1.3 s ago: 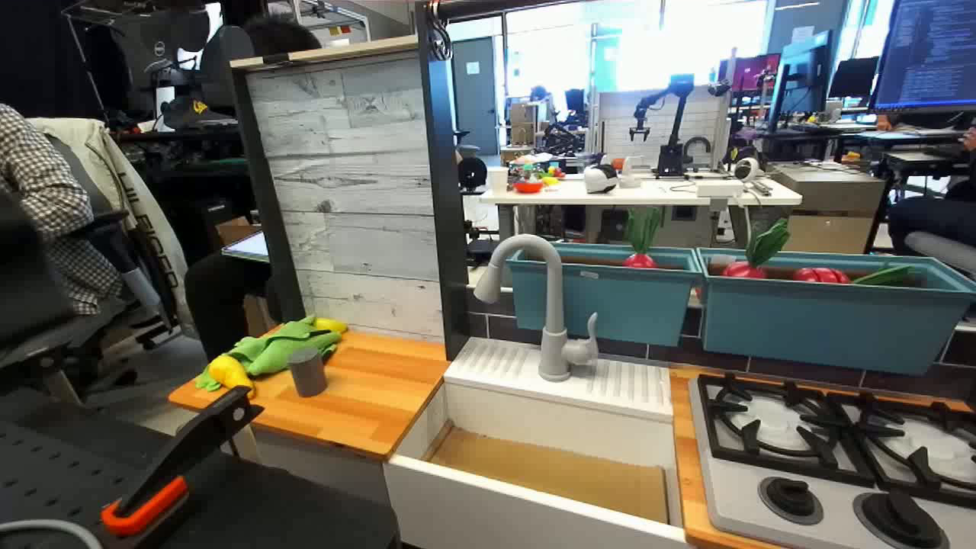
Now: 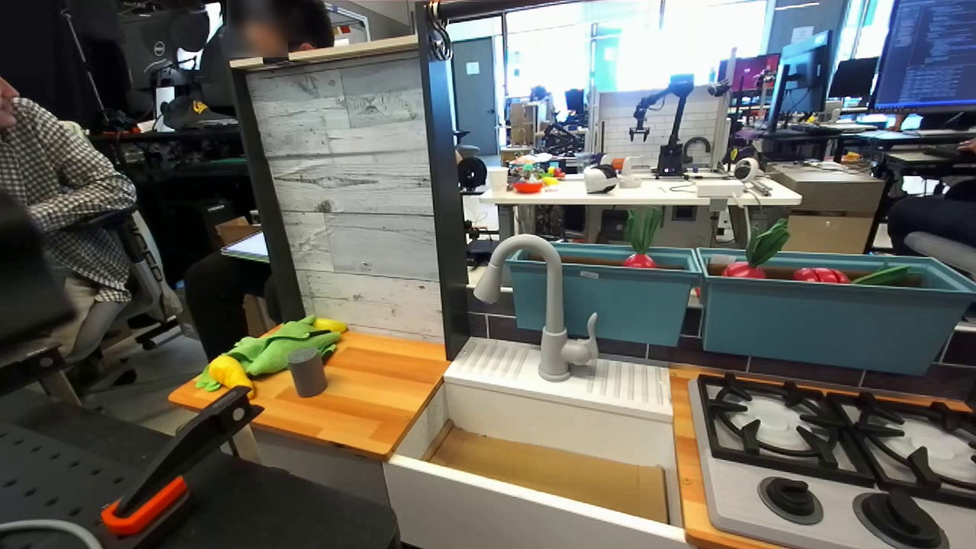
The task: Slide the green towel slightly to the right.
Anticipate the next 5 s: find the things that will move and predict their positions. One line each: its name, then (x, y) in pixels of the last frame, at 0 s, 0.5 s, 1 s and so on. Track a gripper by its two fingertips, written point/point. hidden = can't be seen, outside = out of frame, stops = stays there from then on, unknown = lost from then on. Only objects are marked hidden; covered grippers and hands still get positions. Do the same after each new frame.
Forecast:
gripper: (246, 11)/(108, 33) (309, 163)/(207, 166) (291, 237)/(203, 236) (282, 288)/(204, 289) (288, 321)/(219, 327) (281, 334)/(216, 343) (283, 337)/(219, 348) (284, 337)/(221, 348) (290, 327)/(231, 337) (292, 340)/(234, 348) (305, 358)/(251, 364)

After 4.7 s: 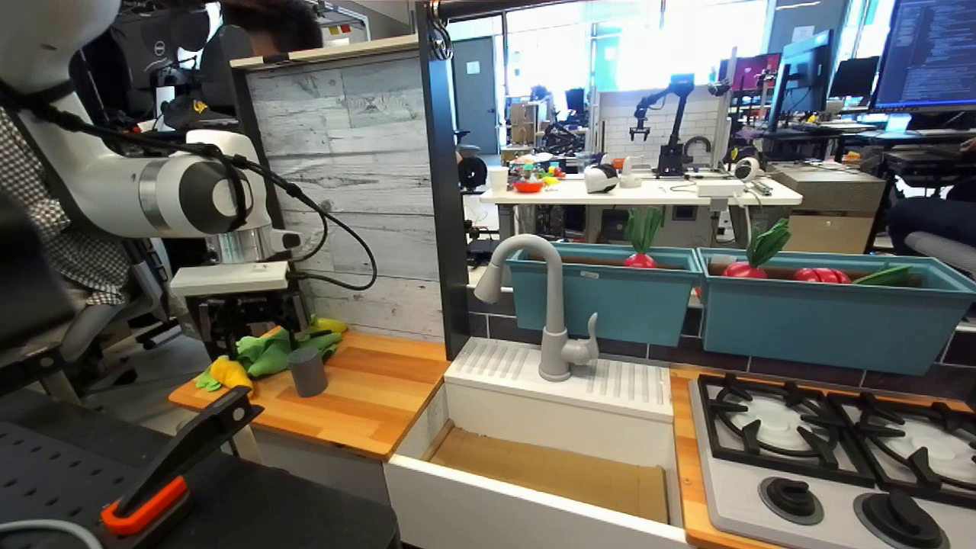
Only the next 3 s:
green towel: (282, 349) (289, 351) (302, 349) (330, 350) (358, 355) (377, 357) (387, 357)
gripper: (294, 351)/(238, 358) (315, 365)/(262, 371) (326, 364)/(275, 369) (353, 367)/(304, 370) (372, 381)/(325, 379) (390, 378)/(345, 374) (402, 374)/(357, 369)

